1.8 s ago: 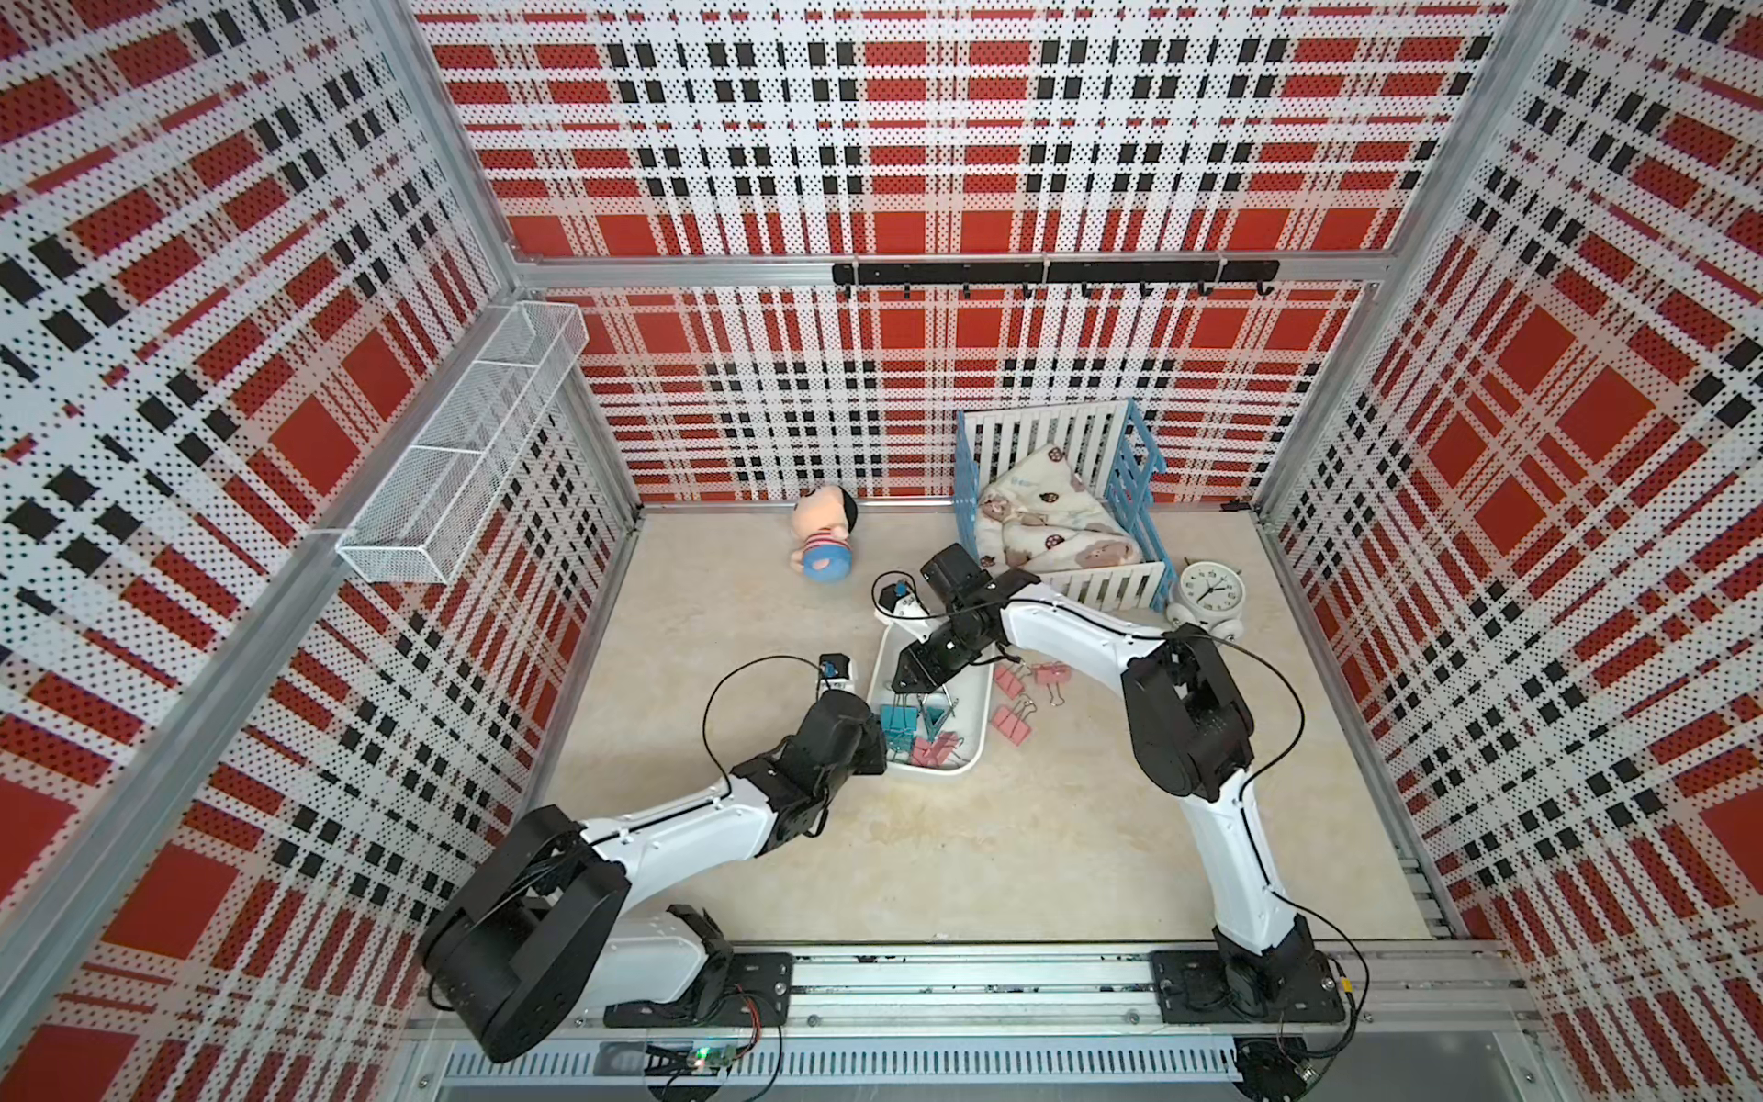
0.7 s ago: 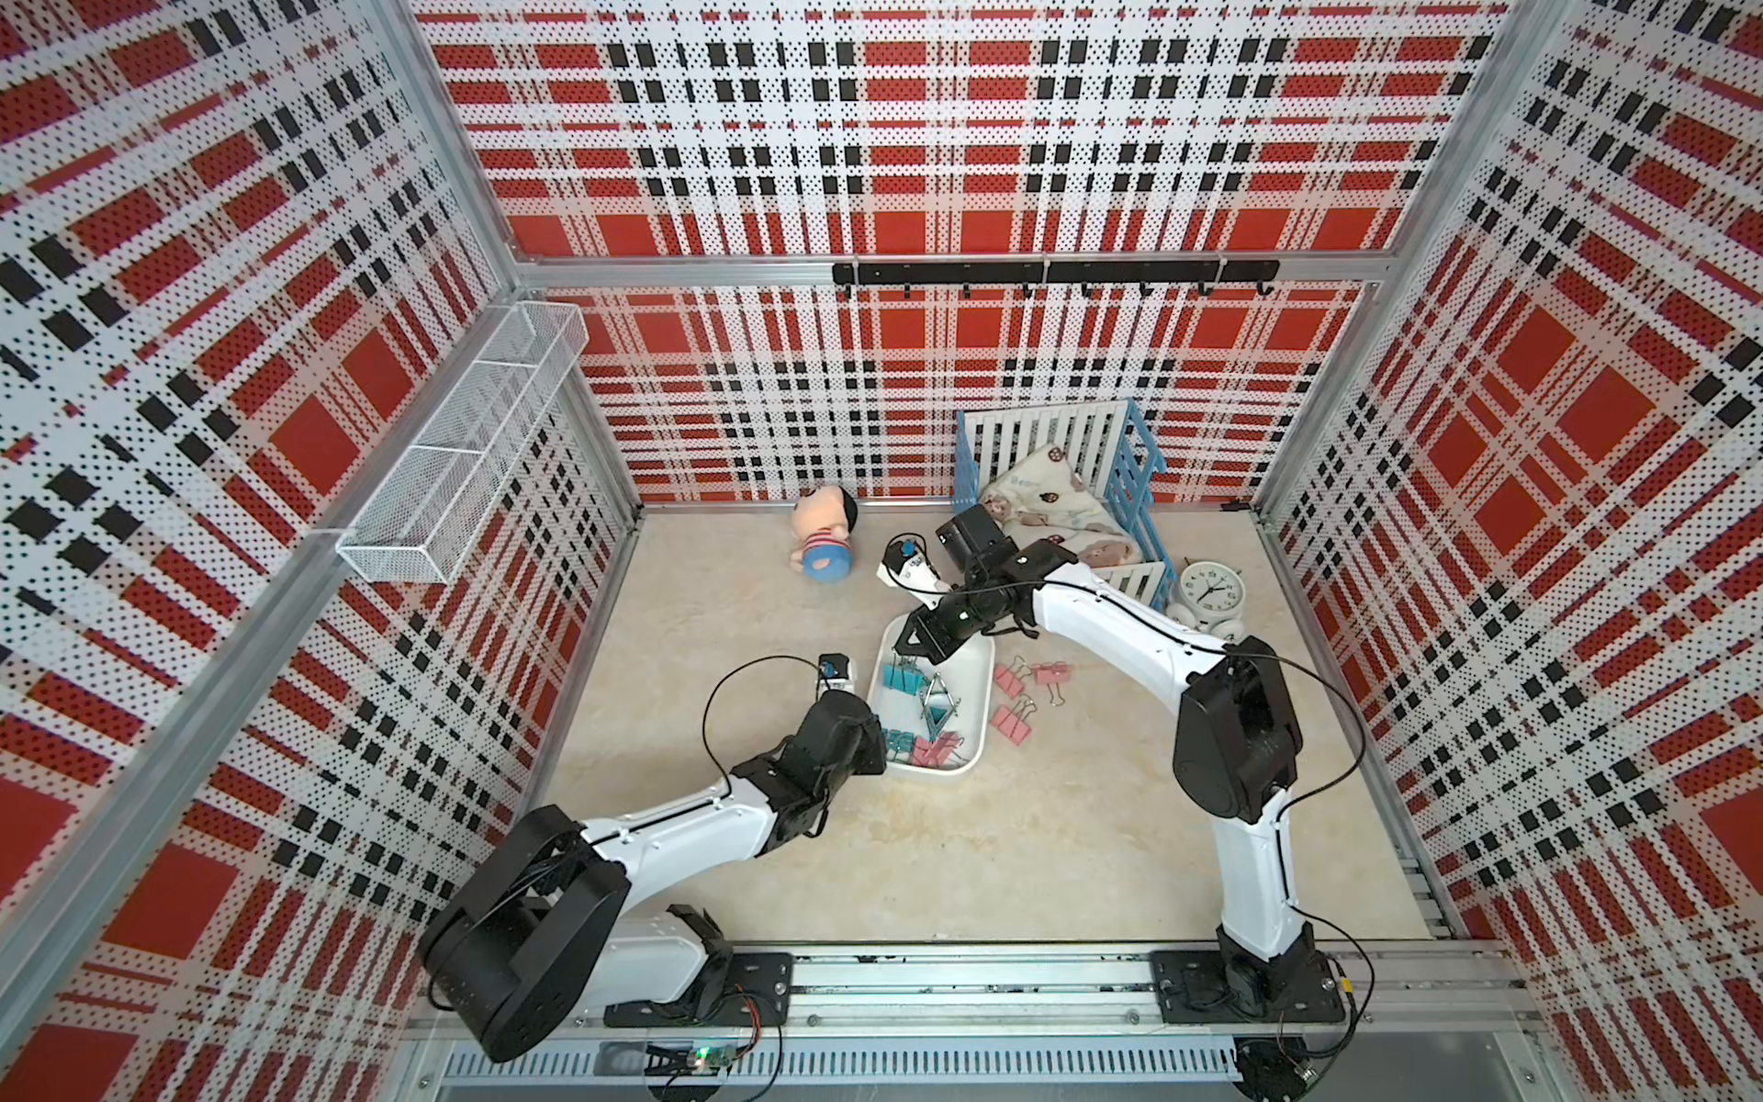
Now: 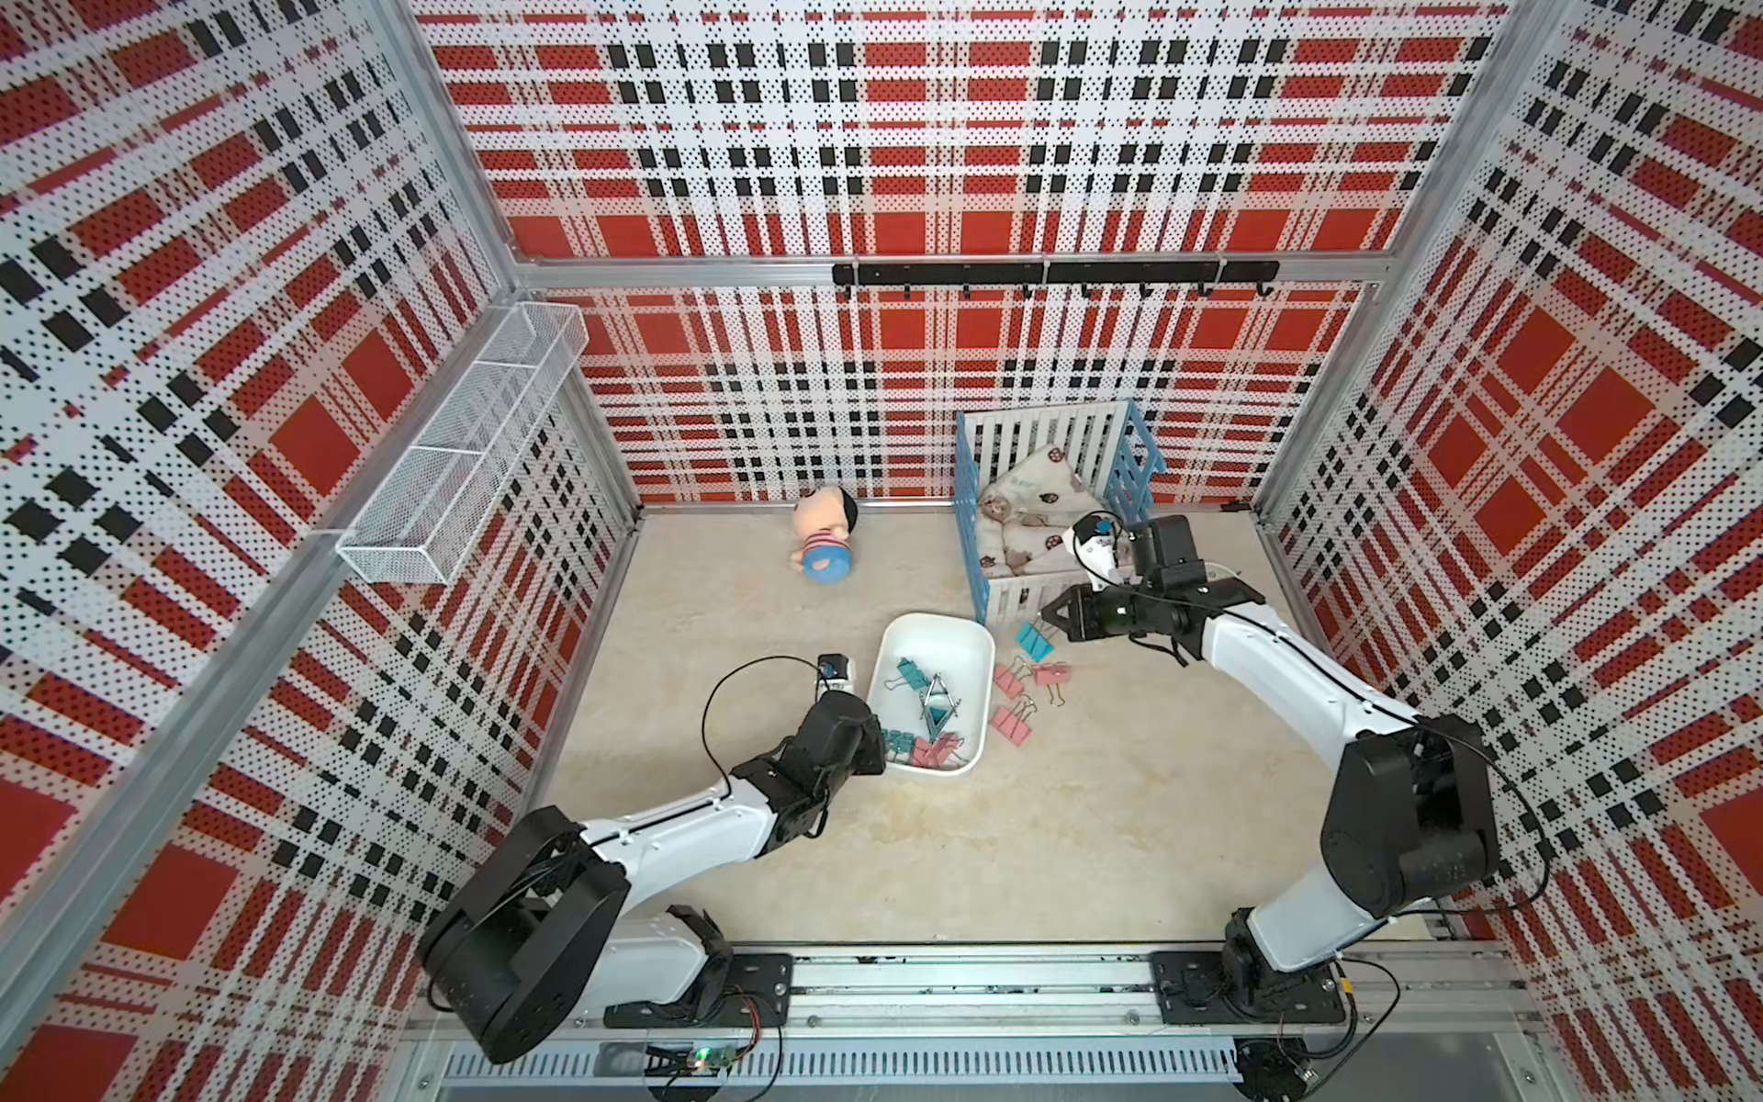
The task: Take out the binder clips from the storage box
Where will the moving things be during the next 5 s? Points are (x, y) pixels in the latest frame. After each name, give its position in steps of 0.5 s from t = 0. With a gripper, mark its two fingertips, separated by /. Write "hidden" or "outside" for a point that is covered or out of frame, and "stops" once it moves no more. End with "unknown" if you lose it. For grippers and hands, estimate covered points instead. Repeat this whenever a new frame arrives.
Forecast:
teal binder clip: (1033, 642) (1072, 664) (1084, 664) (1095, 673) stops
robot's right gripper: (1045, 613)/(1047, 613) (1091, 638)/(1093, 638) (1108, 639)/(1110, 640) (1115, 652)/(1116, 653) (1115, 659)/(1121, 662) (1104, 633)/(1120, 639) (958, 634)/(973, 629) (933, 658)/(949, 650) (950, 681)/(966, 670) (951, 696)/(966, 683) (950, 707)/(967, 687)

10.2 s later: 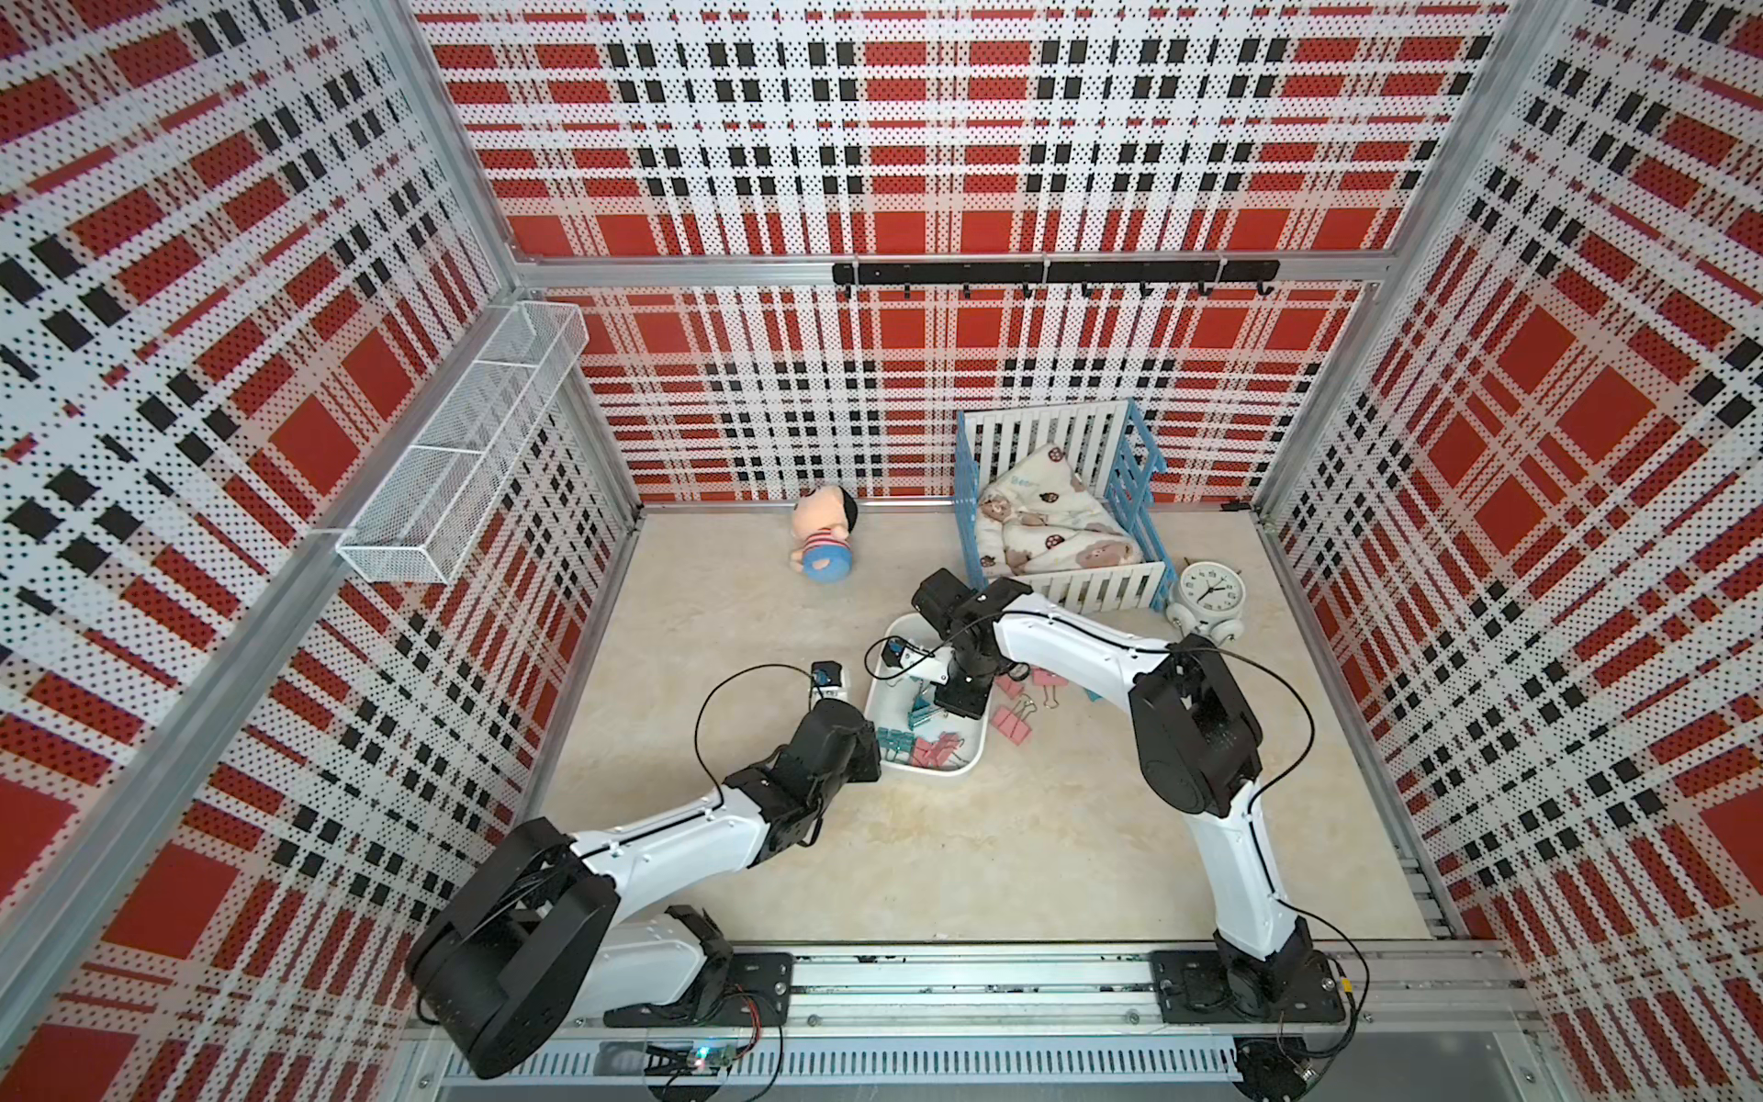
teal binder clip: (923, 714) (909, 701) (892, 689) (929, 648) (1013, 608) (1080, 610) (1129, 623) (1130, 636) (1133, 650) stops
robot's right gripper: (952, 712)/(955, 703) (941, 703)/(943, 698) (924, 694)/(925, 691) (958, 660)/(960, 658) (1040, 617)/(1042, 616) (1111, 633)/(1113, 633) (1152, 642)/(1154, 643) (1152, 651)/(1153, 653) (1150, 670)/(1151, 672) stops

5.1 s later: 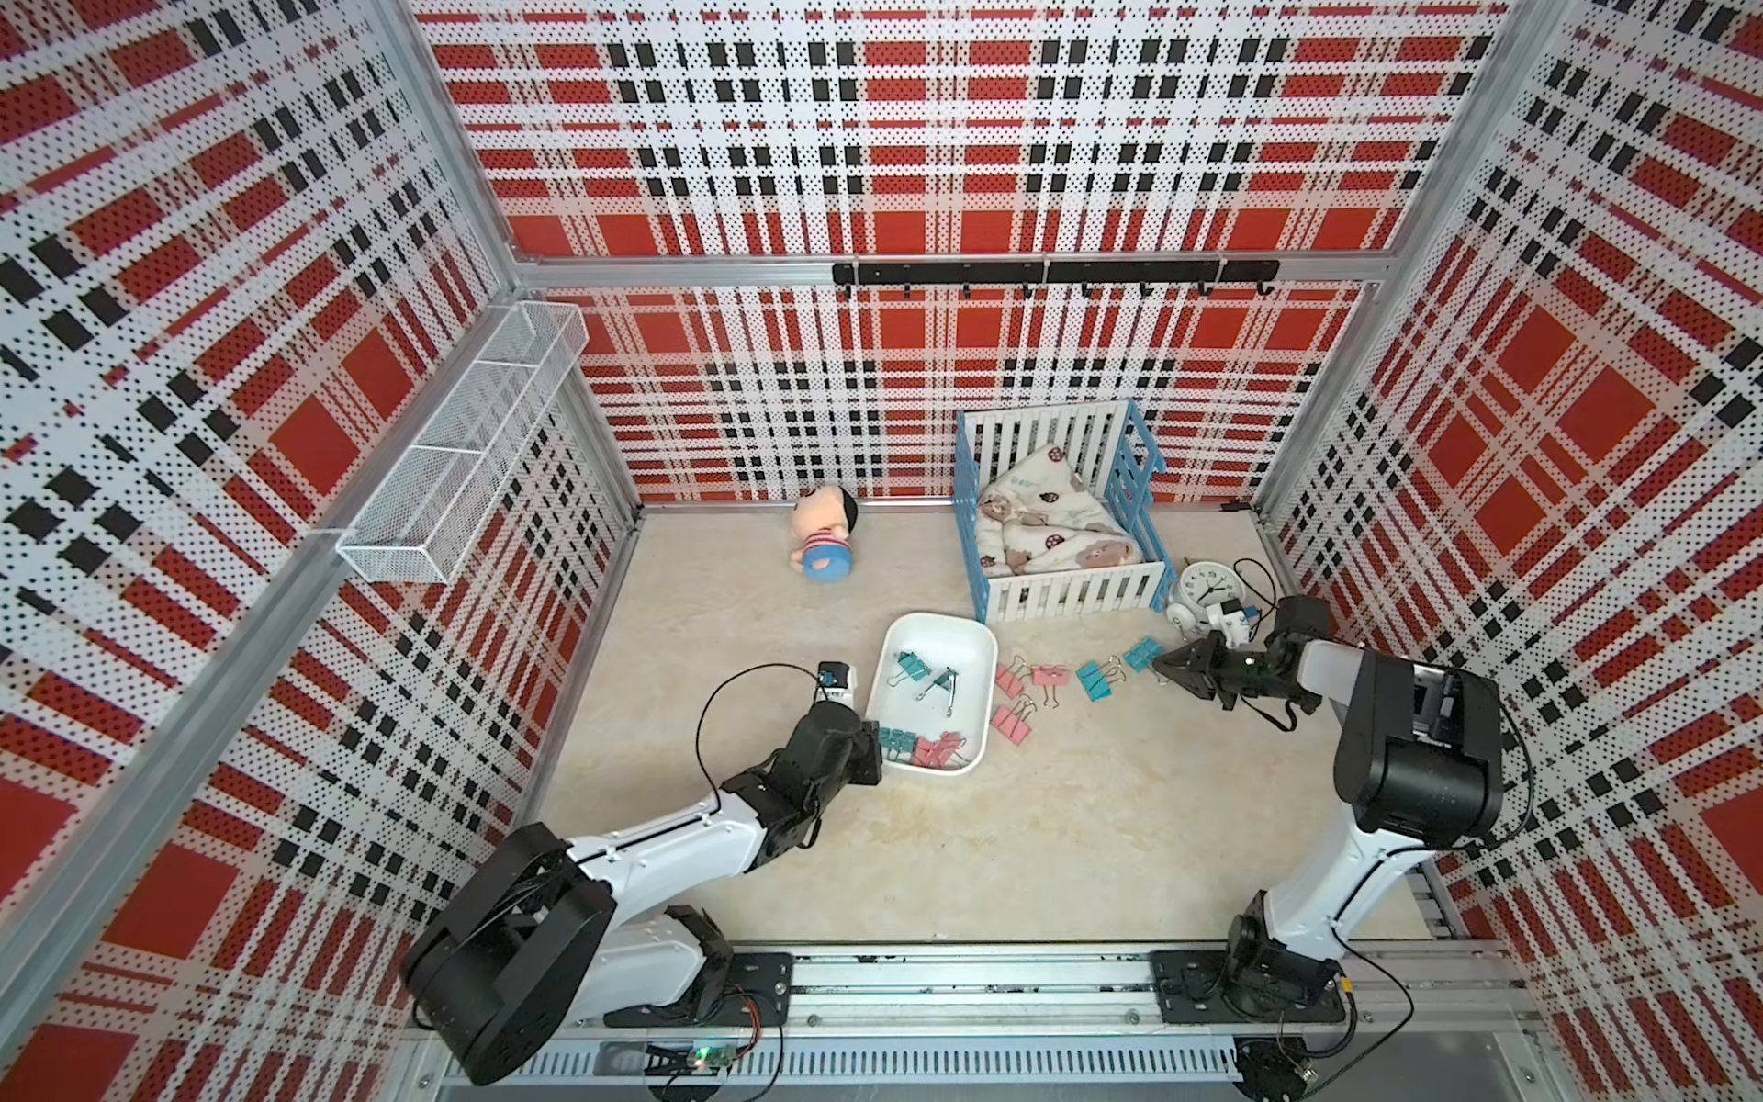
robot's right gripper: (1156, 663)/(1159, 668) (1158, 658)/(1167, 671) (1152, 633)/(1169, 645) (982, 622)/(1000, 615) (946, 689)/(963, 673) (957, 735)/(970, 708) (947, 751)/(957, 722) (955, 761)/(963, 733) (960, 755)/(965, 738) (957, 745)/(958, 741) (946, 733)/(950, 720)

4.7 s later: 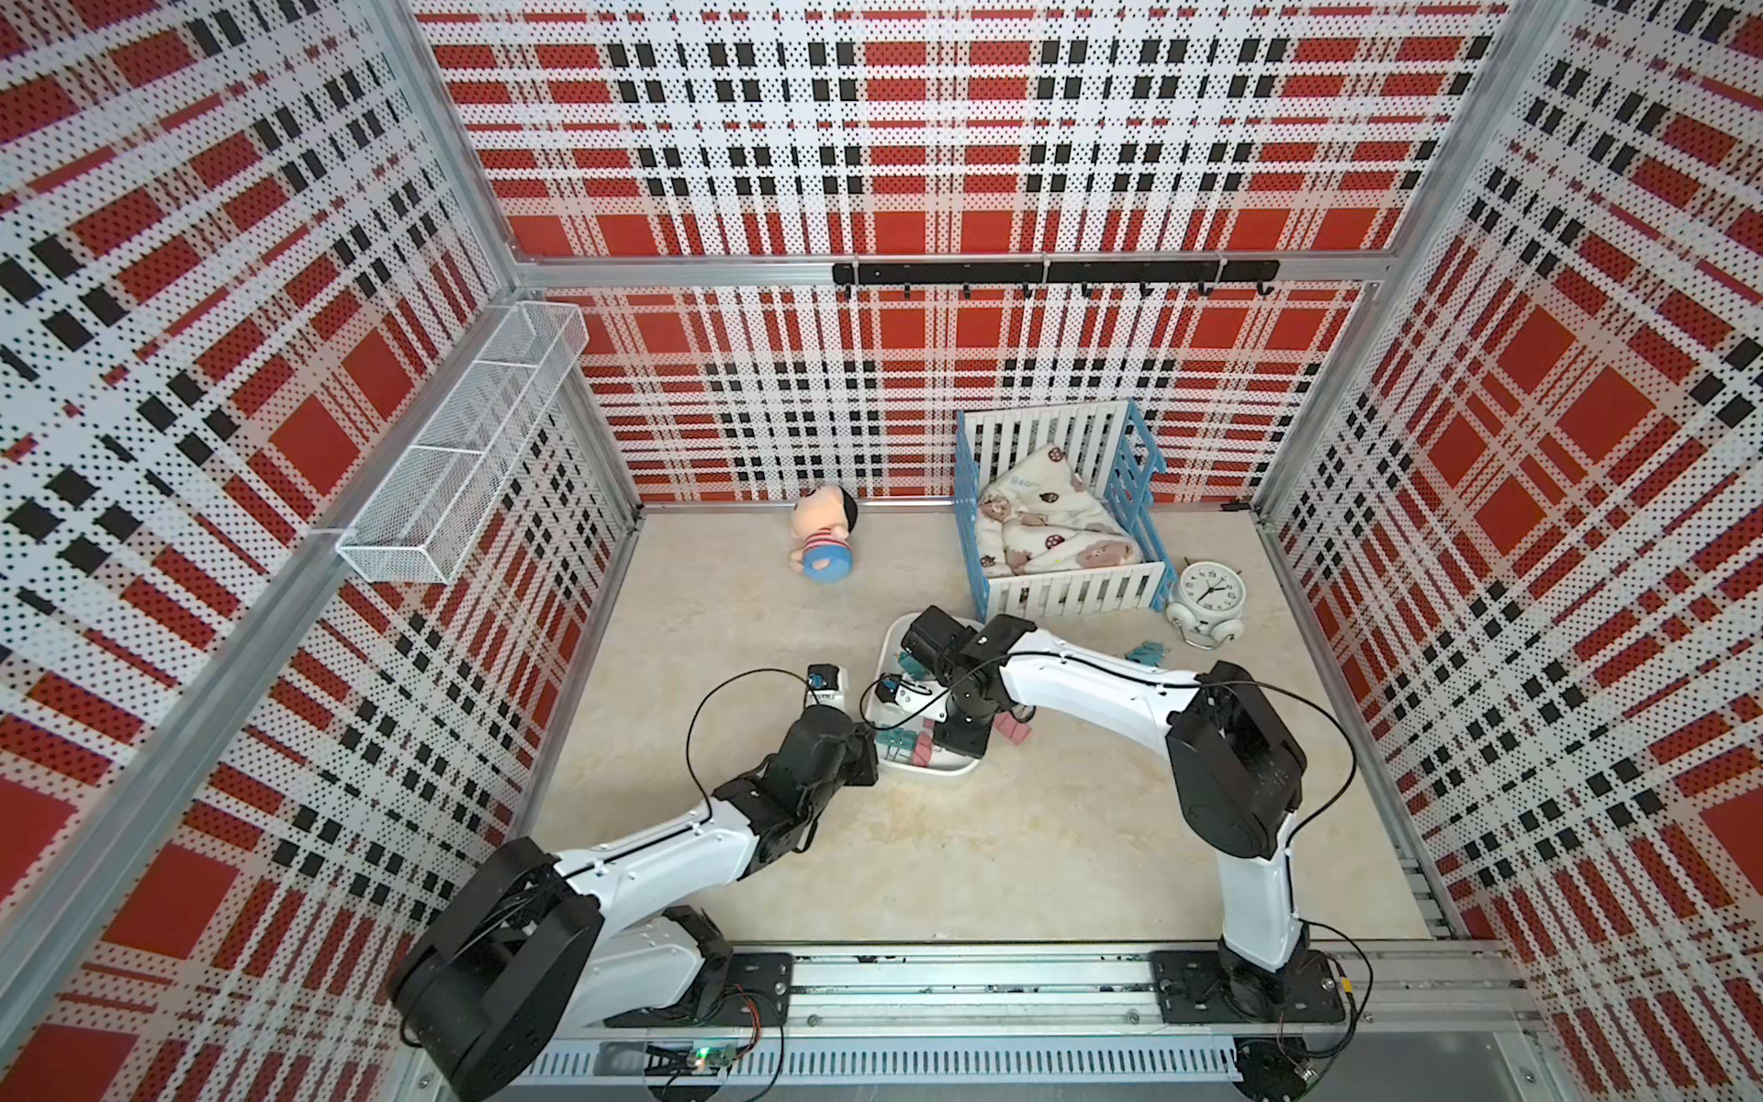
robot's right gripper: (953, 743)/(956, 732) (942, 723)/(947, 708) (934, 721)/(941, 704) (933, 723)/(941, 700) (931, 723)/(940, 700) (930, 727)/(939, 705) (930, 732)/(939, 710) (933, 728)/(937, 718) (932, 731)/(937, 719) (940, 718)/(941, 715) (985, 663)/(987, 661)

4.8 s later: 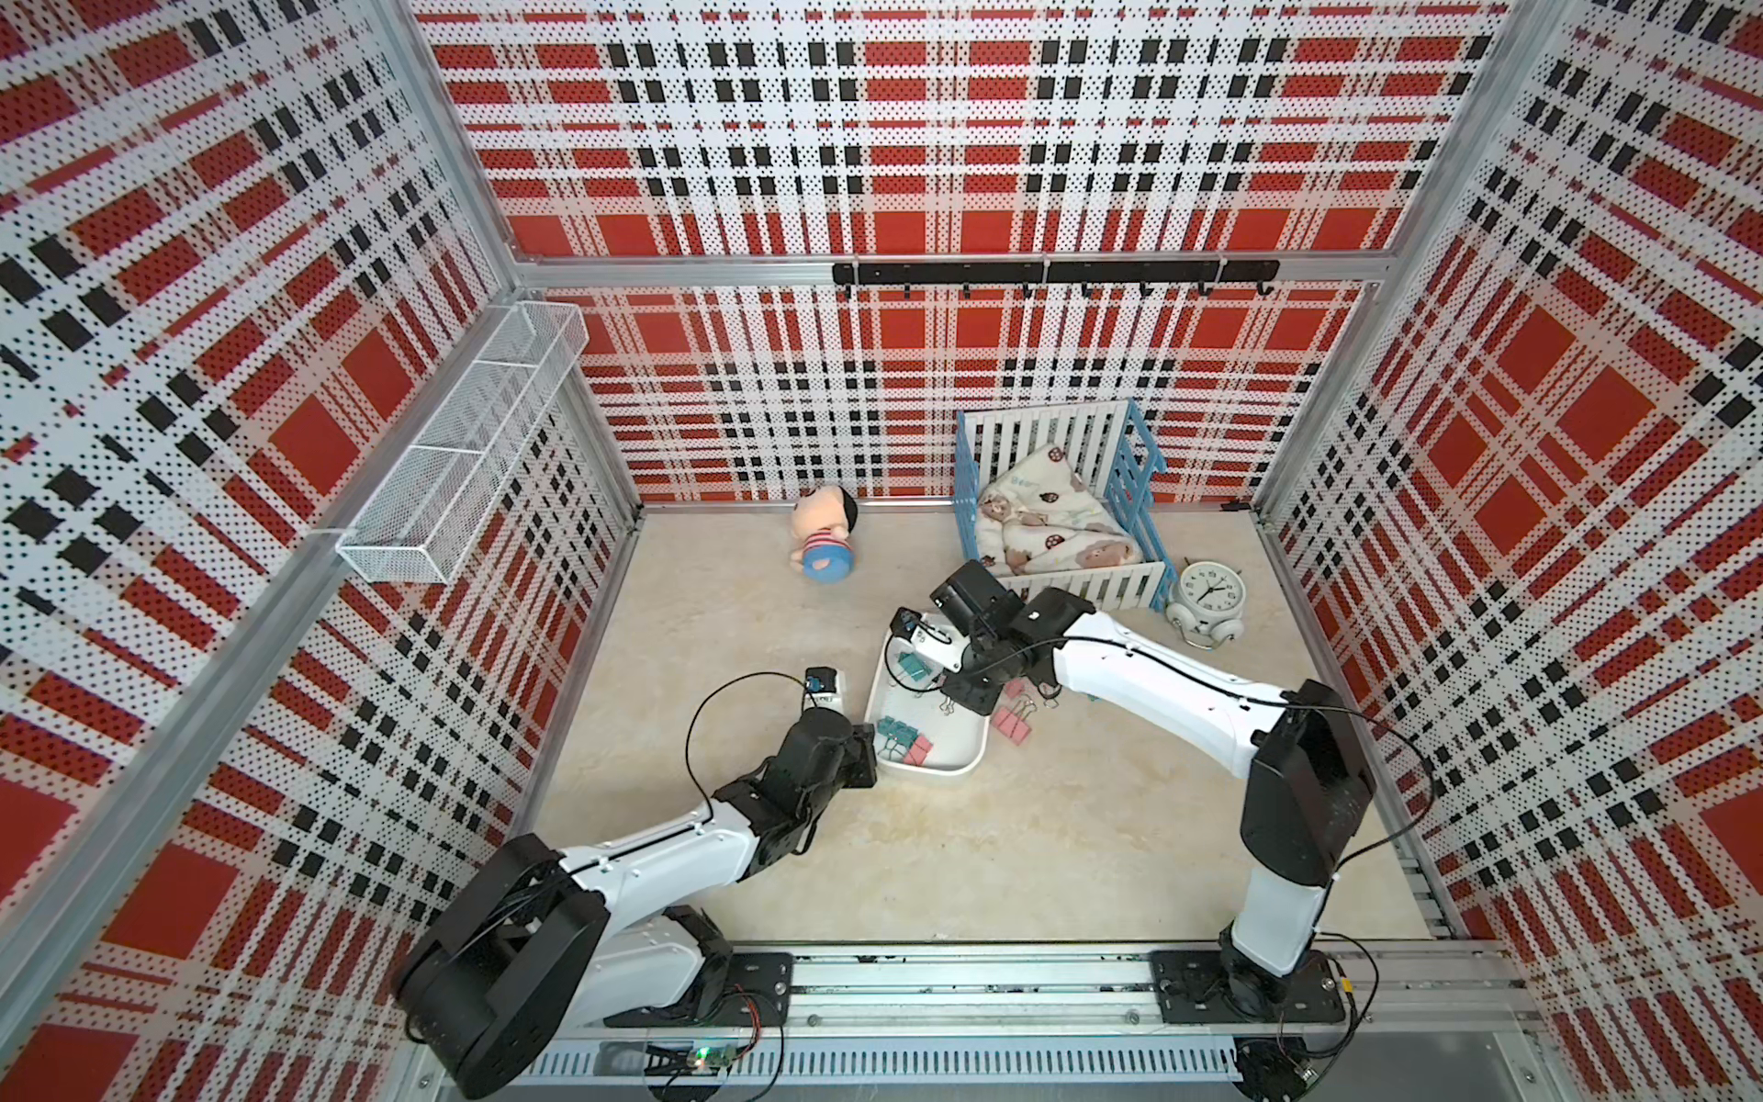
robot's right gripper: (958, 679)/(959, 676) (1031, 678)/(1033, 676) (1059, 708)/(1060, 706) (1058, 716)/(1061, 714) (1052, 729)/(1060, 721) (985, 662)/(1002, 646) (932, 689)/(948, 669) (934, 686)/(954, 660) (935, 693)/(953, 668) (937, 688)/(950, 670) (939, 663)/(953, 645)

